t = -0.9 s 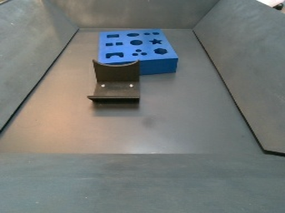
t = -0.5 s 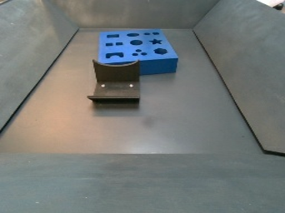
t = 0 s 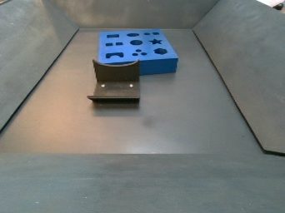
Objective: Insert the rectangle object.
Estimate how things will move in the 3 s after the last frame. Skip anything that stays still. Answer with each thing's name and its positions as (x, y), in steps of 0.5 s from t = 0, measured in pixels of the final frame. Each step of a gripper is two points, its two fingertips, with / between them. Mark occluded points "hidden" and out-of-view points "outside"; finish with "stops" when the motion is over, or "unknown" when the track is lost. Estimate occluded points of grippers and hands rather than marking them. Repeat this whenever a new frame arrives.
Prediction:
light blue rectangular block: hidden hidden (137, 1) (131, 7) (123, 15) (115, 19) (111, 27)
robot gripper: outside outside outside (120, 6)/(137, 5) (115, 14)/(130, 13) (107, 19)/(123, 18) (103, 26)/(118, 26)

